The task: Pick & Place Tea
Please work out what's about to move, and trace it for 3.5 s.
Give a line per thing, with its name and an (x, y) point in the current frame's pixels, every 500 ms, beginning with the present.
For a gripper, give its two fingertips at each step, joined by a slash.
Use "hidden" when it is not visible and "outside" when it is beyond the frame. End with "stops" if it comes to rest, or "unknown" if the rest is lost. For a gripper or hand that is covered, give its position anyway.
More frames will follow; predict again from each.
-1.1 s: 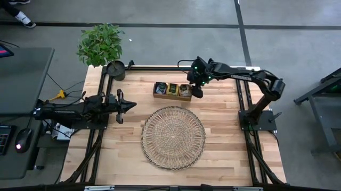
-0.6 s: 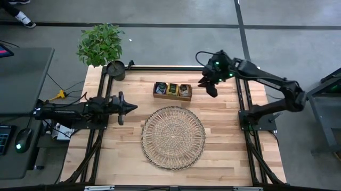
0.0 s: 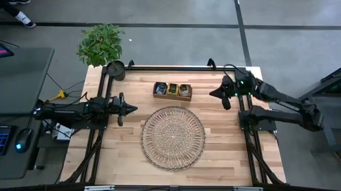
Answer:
robot's right gripper: (209, 94)/(209, 94) (208, 94)/(208, 94) (219, 96)/(219, 96) (220, 99)/(220, 99) (216, 104)/(216, 104) (214, 107)/(214, 107) stops

